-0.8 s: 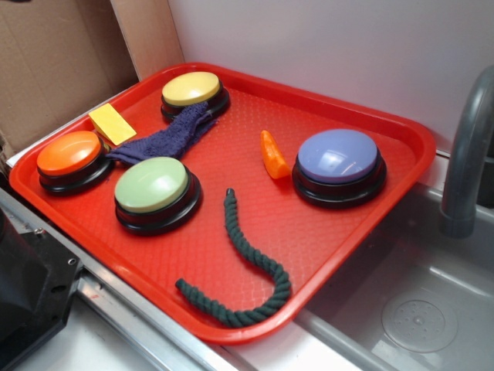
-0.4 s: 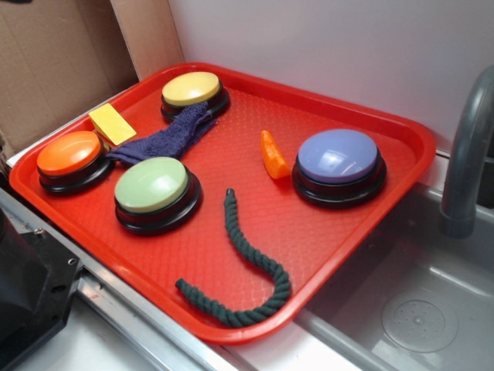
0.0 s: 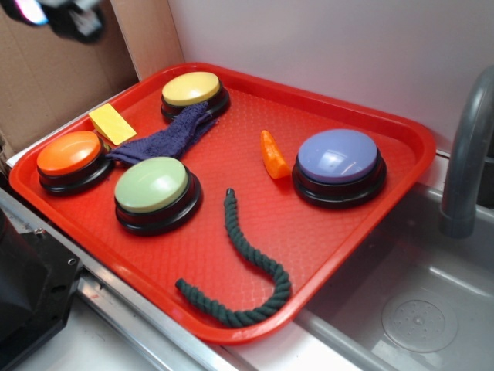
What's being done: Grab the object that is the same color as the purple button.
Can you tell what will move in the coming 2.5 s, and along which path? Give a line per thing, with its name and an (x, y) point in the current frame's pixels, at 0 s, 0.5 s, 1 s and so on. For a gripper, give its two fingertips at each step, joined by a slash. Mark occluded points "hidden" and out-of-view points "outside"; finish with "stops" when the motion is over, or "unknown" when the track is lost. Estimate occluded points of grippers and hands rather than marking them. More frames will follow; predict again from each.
dark purple cloth: (168, 139) (168, 139) (167, 140) (165, 140) (164, 141) (154, 139)
robot's right gripper: (43, 15)/(86, 26) (111, 68)/(158, 80) (144, 114)/(189, 128) (154, 127)/(195, 136) (165, 129)/(191, 134) (166, 111)/(186, 115)

